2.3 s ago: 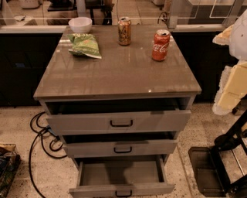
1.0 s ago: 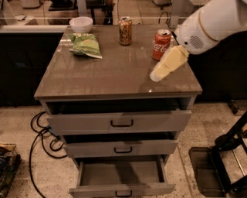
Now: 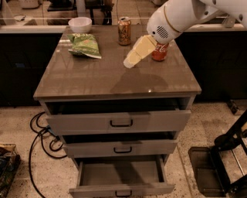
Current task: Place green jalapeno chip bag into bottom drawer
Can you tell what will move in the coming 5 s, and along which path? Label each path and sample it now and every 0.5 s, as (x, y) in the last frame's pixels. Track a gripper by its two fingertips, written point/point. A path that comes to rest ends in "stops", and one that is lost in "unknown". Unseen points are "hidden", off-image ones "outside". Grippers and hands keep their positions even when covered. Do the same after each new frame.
robot gripper: (127, 65)/(149, 27) (121, 52)/(144, 23) (112, 43)/(132, 21) (100, 38)/(119, 20) (95, 38)/(116, 20) (81, 48)/(100, 27) (71, 55)/(88, 32) (73, 56)/(87, 34) (74, 56)/(86, 37) (77, 54)/(84, 41) (79, 52)/(82, 45)

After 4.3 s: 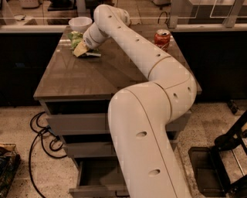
green jalapeno chip bag: (84, 44) (84, 44) (84, 44) (84, 44) (84, 44) (84, 42) (85, 38) (86, 35) (91, 35) (97, 36) (100, 40)
robot gripper: (76, 55)/(84, 40) (78, 53)/(83, 44) (79, 52)/(82, 45) (79, 52)/(82, 45) (79, 52)/(82, 45) (79, 50)/(83, 43) (80, 46)/(84, 39) (82, 43)/(86, 36) (88, 44)/(92, 37) (93, 47)/(97, 39) (98, 52)/(102, 43)

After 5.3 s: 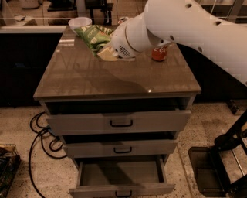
green jalapeno chip bag: (102, 43) (106, 54) (107, 60) (106, 66) (102, 84) (106, 103) (115, 127) (123, 134) (124, 135) (123, 147) (121, 159)
robot gripper: (100, 56)/(105, 47) (106, 66)/(110, 54) (108, 71)/(112, 60) (107, 77)/(111, 65) (106, 96)/(109, 83) (110, 116)/(113, 102) (117, 139)/(120, 127) (124, 145)/(127, 134) (125, 147)/(127, 137) (122, 157)/(125, 148) (119, 167)/(123, 158)

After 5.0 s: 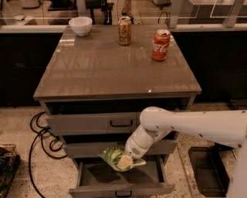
green jalapeno chip bag: (121, 159) (119, 176) (120, 184) (123, 188) (123, 181) (123, 171) (123, 166) (124, 169) (124, 171) stops
robot gripper: (119, 167)/(123, 158) (118, 182)/(121, 174) (119, 191)/(122, 183) (121, 196)/(124, 189) (120, 189)/(123, 182) (119, 179)/(123, 172) (120, 173)/(123, 166) (121, 175)/(124, 169) (119, 176)/(124, 169) (119, 176)/(124, 169) (117, 178)/(126, 168)

